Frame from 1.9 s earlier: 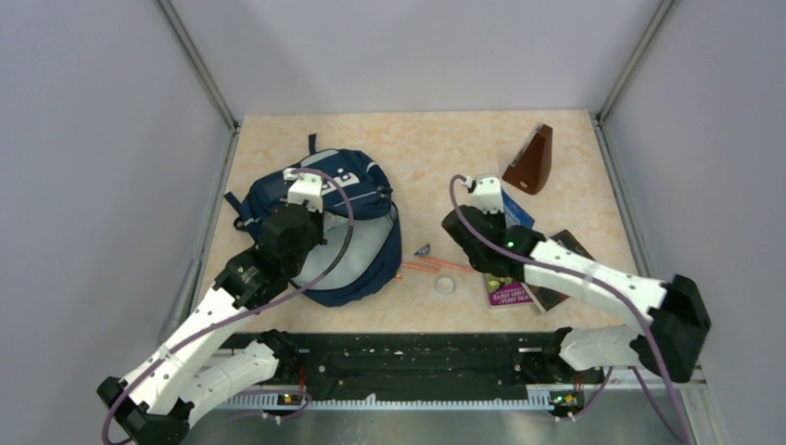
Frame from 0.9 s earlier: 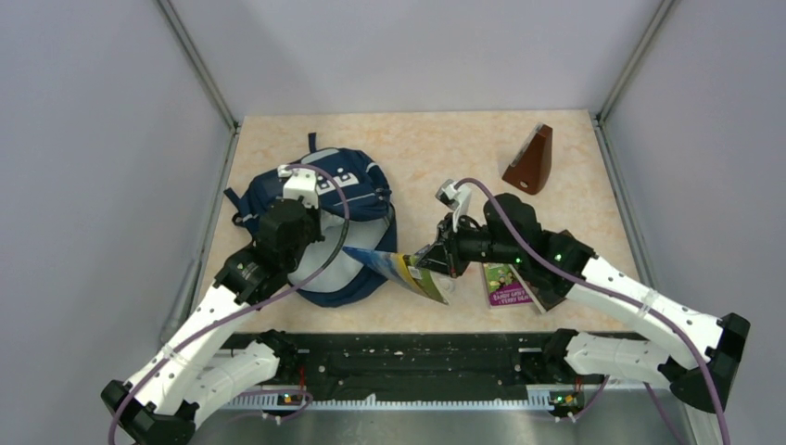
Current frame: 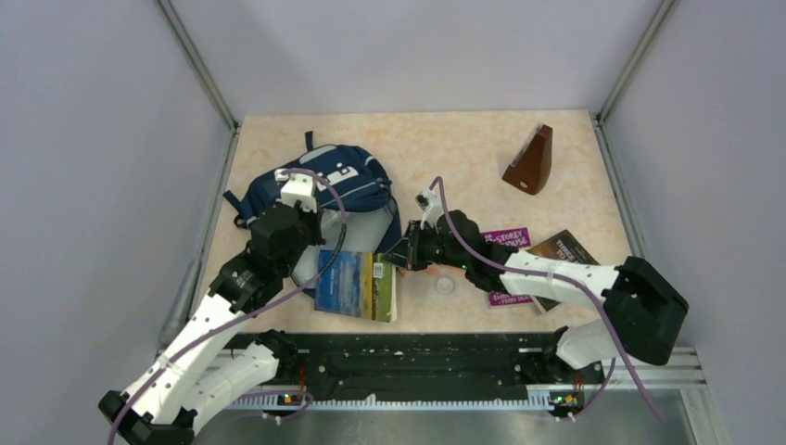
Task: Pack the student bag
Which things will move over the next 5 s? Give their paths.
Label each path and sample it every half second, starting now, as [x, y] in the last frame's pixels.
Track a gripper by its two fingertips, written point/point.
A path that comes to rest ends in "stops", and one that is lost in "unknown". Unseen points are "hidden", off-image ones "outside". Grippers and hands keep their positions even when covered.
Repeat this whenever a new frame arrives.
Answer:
blue and green book: [356, 285] [354, 268] [354, 246] [361, 240] [363, 238] [364, 238] [363, 238] [359, 235] [359, 228] [355, 221] [344, 215]
robot's right gripper: [383, 256]/[384, 256] [380, 235]/[381, 235] [386, 211]/[387, 212] [394, 215]/[400, 218] [390, 239]/[404, 242] [391, 242]/[401, 246] [389, 242]/[395, 246] [388, 232]/[388, 232] [387, 216]/[387, 217] [385, 217]/[385, 217] [368, 219]/[369, 220]

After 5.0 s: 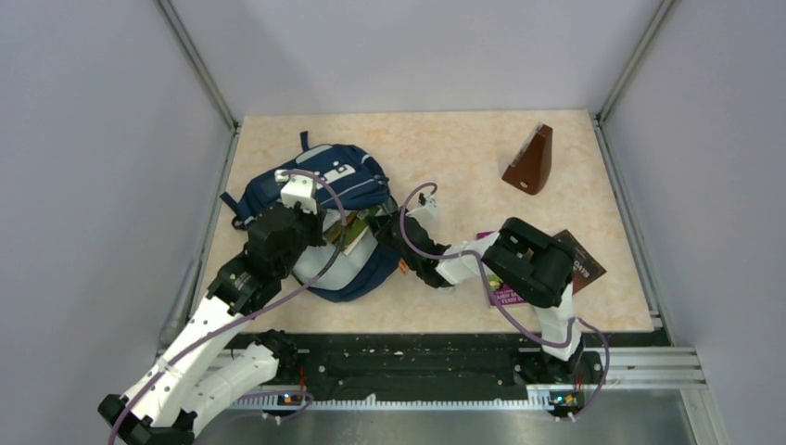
blue and green book: [343, 215] [354, 221] [357, 222] [357, 222] [357, 226] [354, 232] [349, 237] stops
robot's right gripper: [368, 220]/[369, 220] [384, 222]/[403, 224] [394, 218]/[410, 213] [381, 218]/[393, 213] [379, 226]/[390, 222] [376, 230]/[382, 230] [373, 236]/[380, 236] [370, 244]/[381, 242] [368, 247]/[382, 244] [375, 245]/[393, 241] [384, 246]/[398, 242]

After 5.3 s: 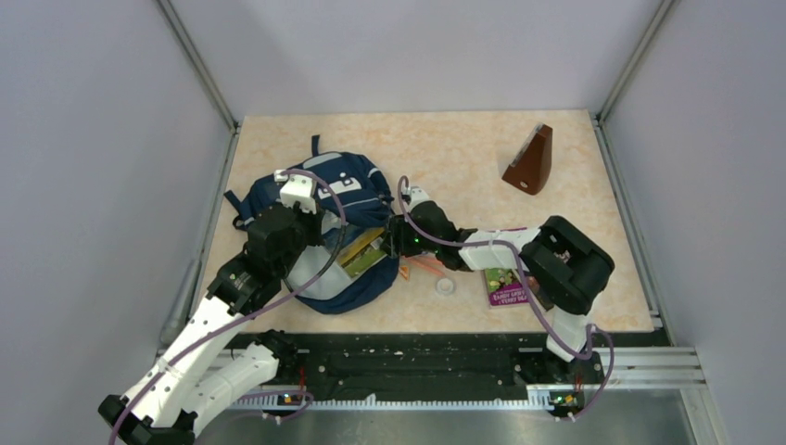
blue and green book: [351, 240] [345, 238] [341, 238] [335, 238] [329, 238] stops
dark brown book: [560, 270] [560, 270] [560, 270] [560, 270] [560, 270] [560, 270] [560, 270] [556, 270] [552, 270] [551, 269] [541, 258]
robot's right gripper: [381, 246]/[395, 243] [371, 245]/[377, 244] [365, 248]/[373, 248] [367, 251]/[378, 250] [356, 257]/[358, 256] [361, 254]/[378, 249] [425, 248]/[451, 242] [493, 257]/[520, 252] [506, 259]/[528, 253] [511, 258]/[527, 253] [523, 254]/[524, 253]

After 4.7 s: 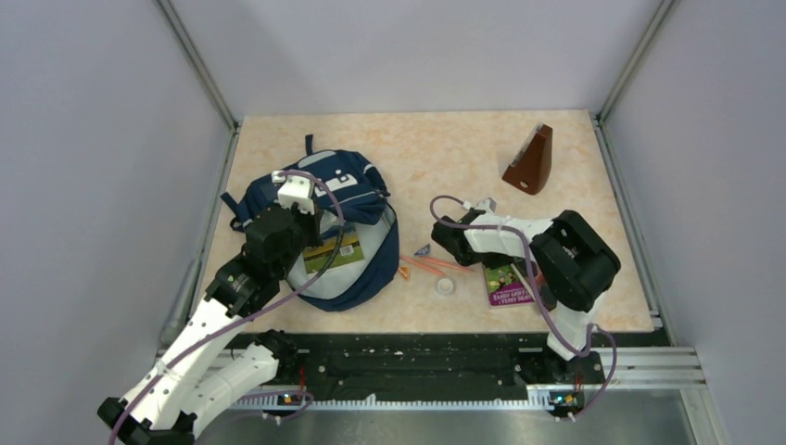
dark brown book: [550, 267] [532, 251] [462, 230] [427, 245] [382, 272] [361, 270] [360, 256] [358, 242] [344, 232] [330, 222] [329, 219]
robot's right gripper: [516, 258]/[523, 256] [506, 239]/[507, 239] [470, 224]/[471, 224] [449, 237]/[450, 237] [400, 259]/[401, 258] [378, 250]/[379, 250] [394, 242]/[395, 242] [399, 236]/[400, 236] [381, 233]/[382, 233] [359, 224]/[360, 224] [351, 219]/[367, 221]

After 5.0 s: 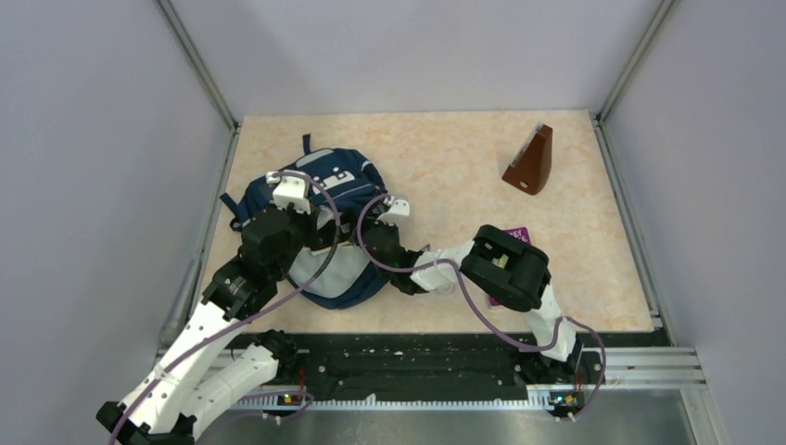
purple Treehouse book: [510, 266] [510, 266] [510, 266] [510, 266] [510, 266] [504, 267] [488, 266] [476, 266] [467, 266] [457, 263] [448, 263]
clear tape roll: [445, 285] hidden [445, 285] [445, 285] [445, 285] [445, 285] [444, 285] [439, 287] [429, 289] [421, 292] [414, 295]
orange pen: hidden hidden [448, 264] [448, 264] [448, 264] [446, 264] [434, 264] [425, 263] [420, 262] [415, 263] [411, 266]
robot's right gripper: [351, 219]/[367, 221] [354, 228]/[377, 223] [410, 223]/[437, 216] [527, 229]/[554, 245] [524, 247]/[548, 264] [510, 254]/[531, 265] [497, 253]/[513, 262] [493, 260]/[503, 267] [486, 259]/[495, 265] [476, 252]/[482, 255] [467, 253]/[472, 255]

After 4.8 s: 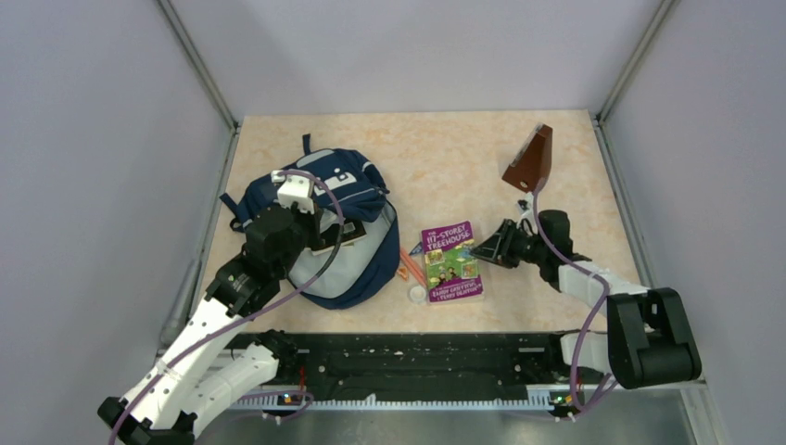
purple Treehouse book: [452, 262] [441, 264] [437, 264] [433, 263] [427, 262] [420, 267] [414, 268] [422, 250] [434, 227] [422, 222] [409, 230]
clear tape roll: [418, 294] [407, 296] [403, 297] [399, 297] [396, 297] [387, 301] [381, 303] stops
orange pen: [413, 264] [407, 269] [404, 270] [402, 271] [399, 272] [390, 276] [384, 278] [394, 273] [407, 267] [409, 267] hidden
orange pen: [411, 268] [404, 270] [402, 271] [399, 272] [396, 273] [388, 278] [382, 279] [388, 273] [397, 264] [398, 263] hidden
small blue triangular item: [416, 248] [407, 243] [403, 240] [400, 237] [396, 231] [394, 227] [393, 226] hidden hidden hidden hidden
small orange triangular item: [403, 272] [399, 275] [397, 276] [395, 277] [392, 279] [383, 283] [377, 284] [384, 280] [394, 274] [395, 273] hidden
robot's left gripper: [320, 210]/[320, 210] [320, 210]/[320, 210] [321, 210]/[321, 210] [321, 210]/[321, 210] [321, 210]/[321, 210] [319, 210]/[319, 210] [319, 210]/[319, 210] [320, 210]/[320, 210] [329, 204]/[359, 212] [371, 219]/[390, 227] [392, 220]/[402, 229]
robot's right gripper: [471, 252]/[475, 254] [462, 258]/[466, 261] [457, 257]/[468, 261] [448, 260]/[460, 264] [440, 250]/[449, 254] [431, 261]/[440, 264] [427, 261]/[430, 262] [434, 241]/[438, 241] [455, 222]/[459, 221] [445, 217]/[447, 214] [432, 224]/[433, 221]

